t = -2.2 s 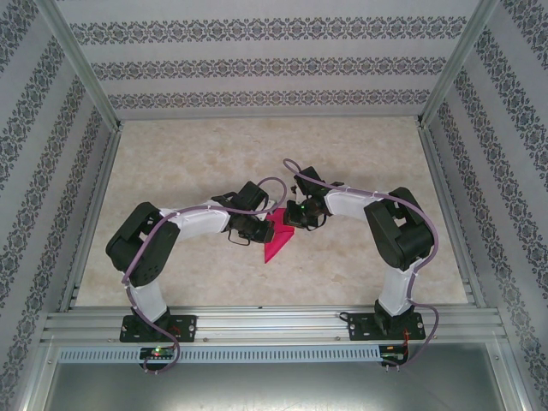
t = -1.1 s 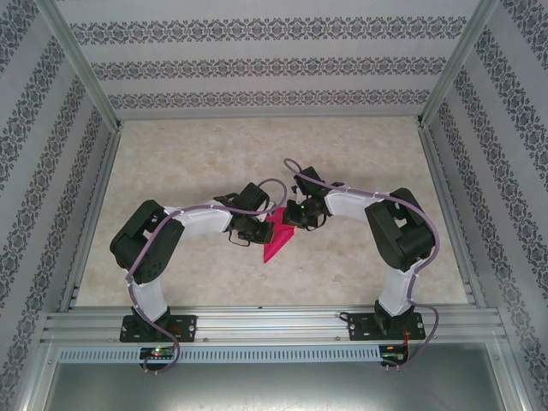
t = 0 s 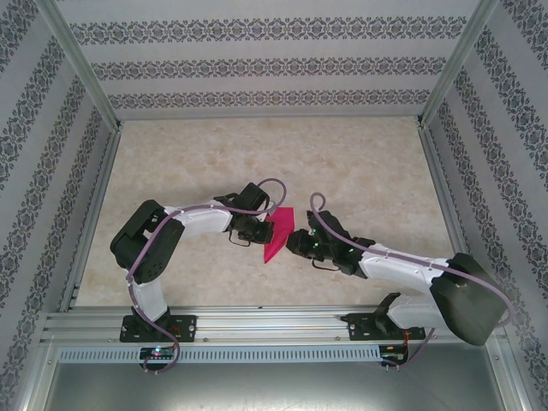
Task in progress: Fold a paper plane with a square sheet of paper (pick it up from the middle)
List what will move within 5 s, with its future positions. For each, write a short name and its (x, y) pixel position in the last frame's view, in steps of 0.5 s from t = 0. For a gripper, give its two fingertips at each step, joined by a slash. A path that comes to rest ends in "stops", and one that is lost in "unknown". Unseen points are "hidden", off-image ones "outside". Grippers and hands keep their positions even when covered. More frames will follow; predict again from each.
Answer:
robot's right gripper: (288, 242)/(290, 243) (268, 252)/(269, 252) (266, 254)/(267, 254) (267, 255)/(268, 255) (270, 258)/(271, 259) (271, 259)/(272, 259) (270, 258)/(272, 259) (275, 252)/(277, 253) (278, 245)/(279, 246) (280, 249)/(281, 250) (282, 250)/(283, 251)

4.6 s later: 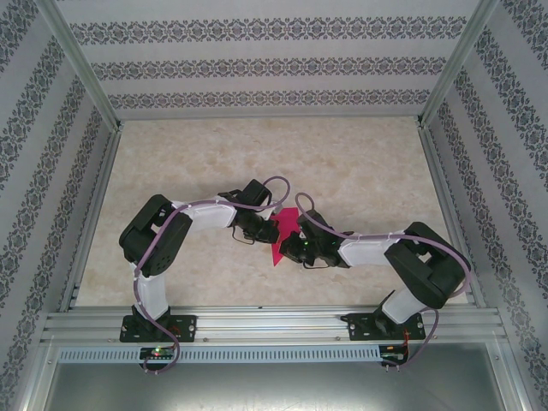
robot's right gripper: (281, 251)/(282, 252) (283, 244)/(284, 246) (286, 243)/(287, 244) (289, 236)/(290, 237) (291, 238)/(292, 239) (296, 226)/(298, 227) (295, 231)/(296, 232) (296, 225)/(297, 226) (295, 229)/(296, 230) (288, 223)/(289, 224) (287, 233)/(288, 234)

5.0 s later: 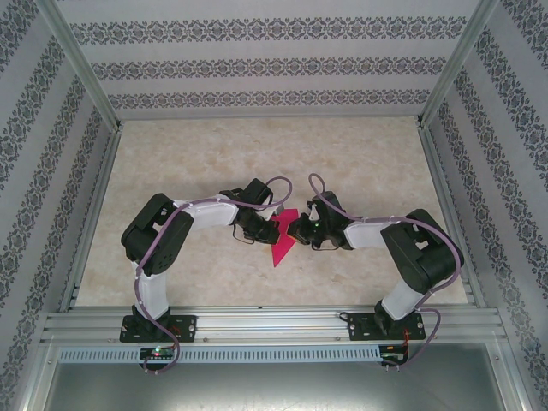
robot's left gripper: (276, 242)/(276, 242) (268, 233)/(276, 235) (280, 243)/(282, 243) (277, 254)/(278, 254) stops
robot's right gripper: (287, 233)/(288, 234) (288, 235)/(288, 236) (287, 235)/(288, 236) (289, 236)/(291, 237) (282, 240)/(283, 241) (287, 238)/(288, 239) (301, 229)/(302, 230) (285, 234)/(286, 234) (290, 235)/(291, 236) (295, 226)/(296, 227) (284, 237)/(284, 237)

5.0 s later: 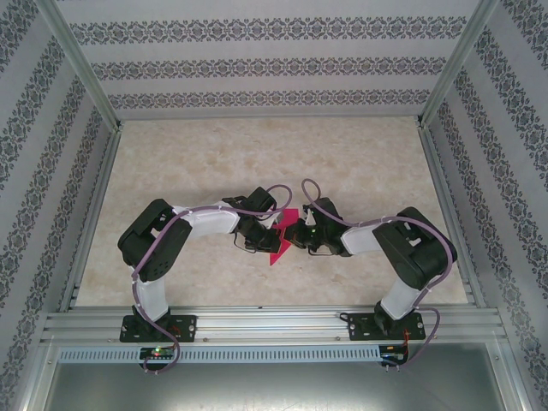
robot's left gripper: (276, 252)/(277, 252) (278, 246)/(278, 246) (285, 253)/(285, 253) (280, 257)/(280, 257) (276, 261)/(277, 261) (275, 258)/(276, 258) (271, 262)/(272, 261) (262, 269)/(263, 268) (274, 247)/(275, 247) (272, 252)/(273, 252) (273, 252)/(273, 252)
robot's right gripper: (284, 237)/(284, 237) (283, 236)/(283, 236) (283, 236)/(283, 236) (283, 235)/(284, 236) (283, 236)/(284, 236) (284, 236)/(284, 236) (284, 236)/(284, 237) (285, 237)/(285, 237) (285, 236)/(286, 236) (283, 233)/(284, 234) (279, 248)/(279, 248)

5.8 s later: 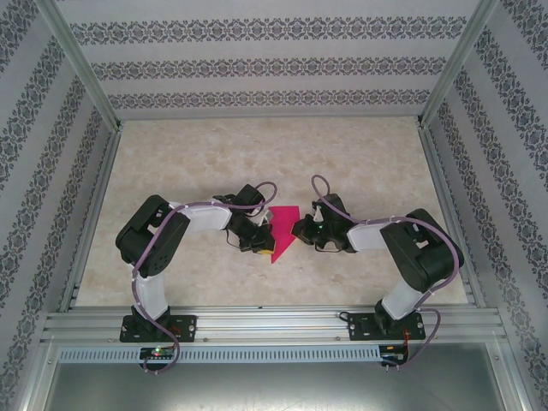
robot's right gripper: (292, 232)/(293, 233) (285, 229)/(286, 230) (289, 228)/(290, 229) (297, 220)/(299, 222) (296, 218)/(298, 220) (286, 224)/(289, 226) (285, 230)/(287, 231) (283, 231)/(284, 232) (284, 232)/(285, 233) (278, 231)/(280, 232) (284, 234)/(285, 234)

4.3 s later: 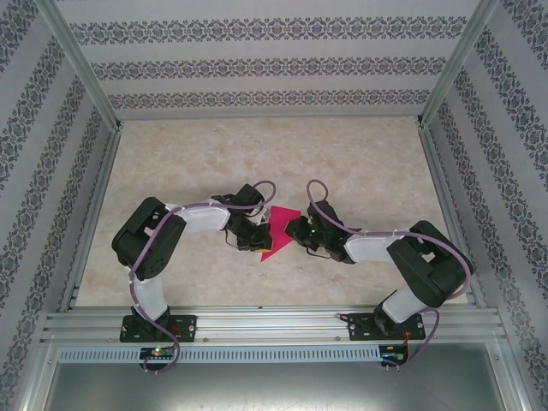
folded pink paper: (281, 229) (279, 229) (279, 229) (278, 229) (277, 229) (277, 229) (276, 229) (275, 230) (274, 230) (270, 234) (269, 235)
robot's left gripper: (269, 250)/(270, 250) (269, 250)/(269, 250) (269, 250)/(269, 250) (269, 250)/(269, 250) (273, 245)/(273, 244) (275, 252)/(276, 251) (271, 257)/(272, 257) (263, 261)/(265, 261) (261, 263)/(262, 263) (253, 267)/(255, 267) (261, 258)/(262, 257)
robot's right gripper: (286, 230)/(289, 231) (278, 237)/(279, 238) (296, 227)/(297, 228) (279, 235)/(280, 235) stops

